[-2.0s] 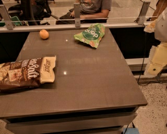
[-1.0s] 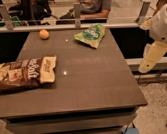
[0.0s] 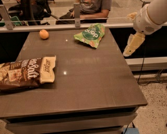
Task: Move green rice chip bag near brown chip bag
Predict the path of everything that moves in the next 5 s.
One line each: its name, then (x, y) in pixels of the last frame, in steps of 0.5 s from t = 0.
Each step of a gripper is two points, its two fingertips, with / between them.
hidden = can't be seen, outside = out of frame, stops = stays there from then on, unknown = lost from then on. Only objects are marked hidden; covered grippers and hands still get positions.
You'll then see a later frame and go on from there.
robot gripper: (125, 55)/(127, 16) (120, 49)/(123, 13) (117, 48)/(119, 13) (112, 46)/(113, 13) (106, 46)/(105, 16) (104, 45)/(100, 17) (102, 45)/(96, 18) (97, 46)/(92, 21) (94, 44)/(89, 26) (93, 40)/(90, 27) (93, 34)/(91, 29)

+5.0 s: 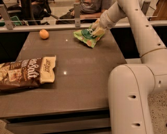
green rice chip bag: (90, 35) (90, 35) (89, 33) (85, 33) (80, 37) (75, 48) (71, 60) (69, 63) (68, 65) (68, 63) (69, 62)
robot gripper: (93, 34)/(91, 29) (92, 32)/(91, 29) (90, 29)/(89, 27) (87, 29)/(85, 26) (82, 32)/(81, 29) (77, 43)/(76, 40) (74, 54)/(73, 52) (72, 58)/(71, 55) (71, 59)/(70, 57) (71, 64)/(70, 54) (76, 66)/(75, 46)

